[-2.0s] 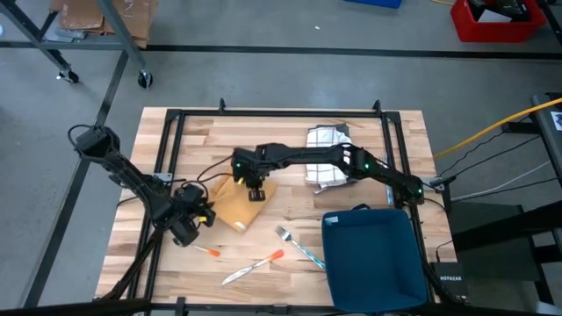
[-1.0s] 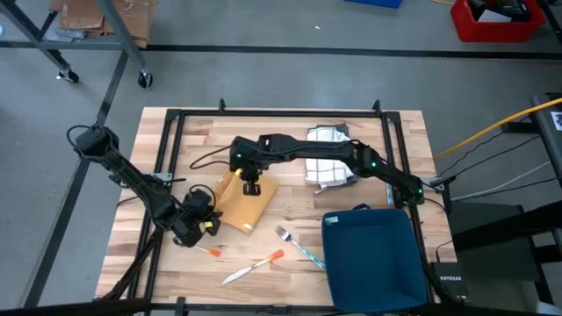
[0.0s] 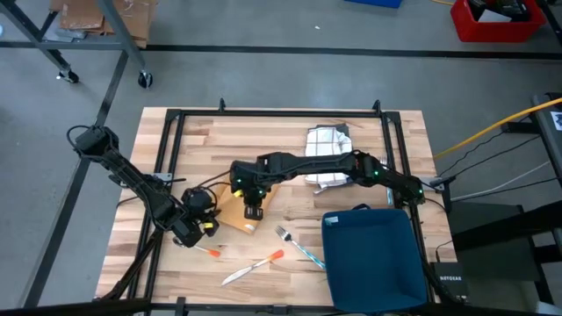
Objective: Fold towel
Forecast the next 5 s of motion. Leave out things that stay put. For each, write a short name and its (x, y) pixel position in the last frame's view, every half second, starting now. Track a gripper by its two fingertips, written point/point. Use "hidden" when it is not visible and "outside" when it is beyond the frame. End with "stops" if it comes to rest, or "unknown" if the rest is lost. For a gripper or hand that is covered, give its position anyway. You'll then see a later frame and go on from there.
robot's left gripper: (216, 206)/(221, 211) (218, 197)/(223, 202) (220, 186)/(224, 192) (218, 179)/(222, 186) (218, 177)/(221, 184) (217, 177)/(221, 185) (215, 178)/(217, 186) (214, 192)/(215, 200) stops
robot's right gripper: (246, 204)/(246, 202) (258, 202)/(259, 200) (258, 203)/(259, 201) (253, 187)/(254, 185) (247, 192)/(250, 185) (238, 194)/(247, 188) (227, 191)/(238, 187) (225, 199)/(236, 200) (225, 213)/(237, 214) stops

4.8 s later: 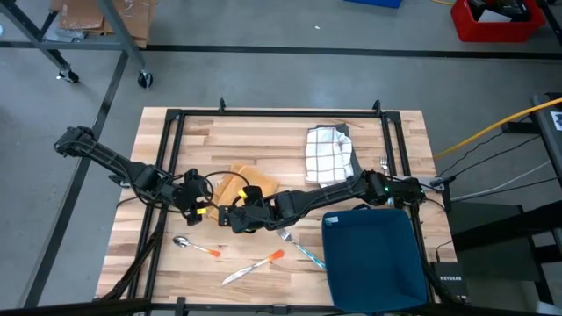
robot's right gripper: (226, 215)/(237, 215) (224, 215)/(235, 215) (224, 211)/(235, 212) (224, 211)/(235, 212) (224, 211)/(235, 212) (224, 214)/(235, 214) (226, 222)/(237, 222) (229, 224)/(240, 223) (230, 227)/(240, 226) (232, 218)/(242, 218) (231, 217)/(241, 215)

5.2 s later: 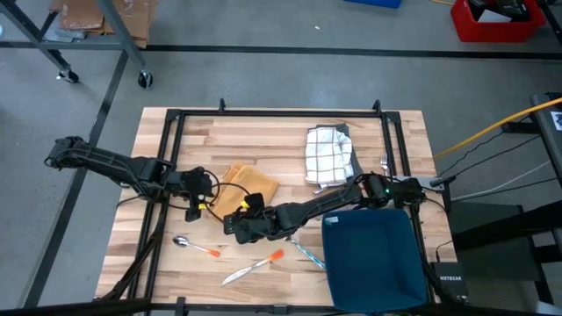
robot's left gripper: (214, 197)/(214, 205) (214, 196)/(214, 204) (213, 196)/(214, 204) (213, 196)/(214, 203) (214, 195)/(215, 202) (213, 195)/(215, 202) (203, 195)/(205, 202) (211, 197)/(213, 203) (217, 186)/(221, 191) (222, 192)/(223, 198) (221, 203)/(219, 209)
robot's right gripper: (230, 214)/(241, 212) (230, 209)/(241, 206) (230, 209)/(240, 204) (230, 209)/(240, 204) (230, 209)/(240, 204) (230, 209)/(240, 205) (244, 201)/(254, 198) (260, 212)/(270, 208) (272, 213)/(282, 209) (271, 216)/(281, 210) (254, 227)/(258, 216)

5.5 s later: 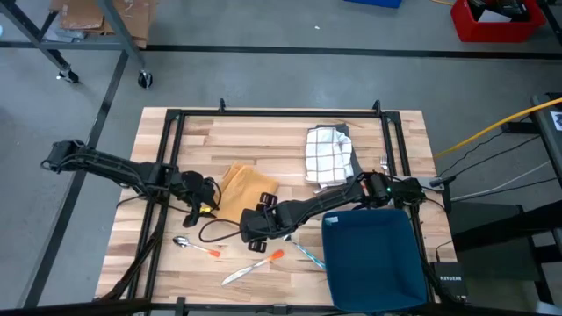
yellow towel: (243, 199) (243, 199) (243, 199) (243, 199) (241, 198) (238, 198) (236, 199) (235, 199) (237, 197) (243, 187) (257, 168)
robot's left gripper: (219, 210)/(216, 218) (221, 204)/(220, 211) (223, 188)/(225, 195) (219, 178)/(223, 183) (220, 179)/(224, 183) (219, 186)/(222, 192) (222, 196)/(224, 201) (223, 201)/(224, 205) (233, 200)/(233, 200) (244, 196)/(244, 196) (256, 178)/(256, 178)
robot's right gripper: (252, 226)/(255, 214) (259, 219)/(265, 208) (260, 214)/(269, 207) (262, 214)/(273, 210) (255, 215)/(266, 215) (252, 213)/(262, 213) (246, 207)/(256, 209) (248, 206)/(254, 207) (242, 197)/(243, 197) (250, 181)/(251, 181) (264, 171)/(265, 171)

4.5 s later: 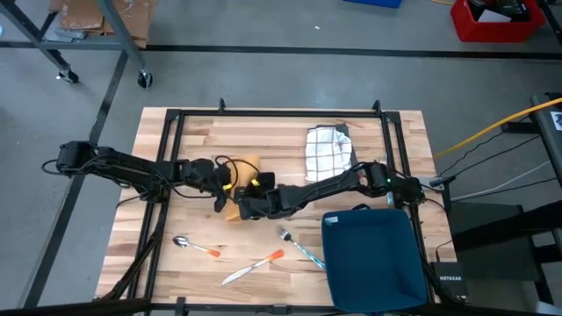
yellow towel: (242, 188) (256, 169) (285, 163) (309, 158) (326, 152) stops
robot's left gripper: (243, 196)/(243, 197) (255, 179)/(255, 179) (287, 173)/(287, 173) (305, 172)/(305, 172) (321, 163)/(321, 163) (318, 159)/(318, 159) (316, 155)/(317, 160) (315, 155)/(317, 161) (312, 159)/(315, 163) (311, 156)/(314, 160) (304, 147)/(307, 150)
robot's right gripper: (249, 182)/(250, 182) (262, 171)/(263, 171) (302, 163)/(303, 163) (327, 160)/(328, 160) (343, 155)/(344, 155) (341, 152)/(342, 152) (340, 153)/(343, 153) (339, 154)/(347, 153) (349, 153)/(356, 150) stops

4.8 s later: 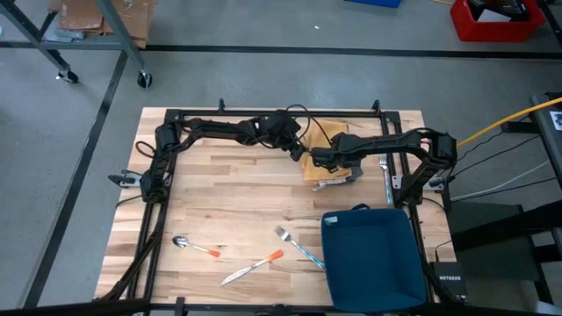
yellow towel: (326, 152) (326, 152) (326, 152) (326, 152) (326, 152) (325, 152) (324, 153) (320, 154) (294, 160) (271, 166) (266, 168)
white checked towel: (329, 157) (329, 157) (329, 157) (329, 157) (329, 157) (329, 157) (329, 158) (325, 159) (301, 164) (278, 171) (273, 172)
gray towel: (335, 155) (335, 155) (335, 155) (335, 155) (335, 155) (335, 156) (335, 156) (331, 157) (307, 163) (286, 171) (281, 172)
robot's left gripper: (305, 147)/(308, 150) (307, 154)/(310, 157) (308, 147)/(310, 151) (325, 134)/(327, 139) (329, 134)/(332, 138) (331, 149)/(334, 153) (321, 153)/(325, 156) (315, 157)/(319, 160) (294, 162)/(297, 166) (267, 168)/(270, 174) (270, 164)/(271, 171)
robot's right gripper: (350, 155)/(357, 152) (344, 147)/(351, 144) (343, 149)/(349, 144) (349, 136)/(356, 132) (355, 116)/(363, 114) (349, 117)/(357, 115) (345, 124)/(353, 121) (342, 137)/(349, 134) (347, 130)/(355, 127) (333, 121)/(340, 118) (312, 129)/(318, 125)

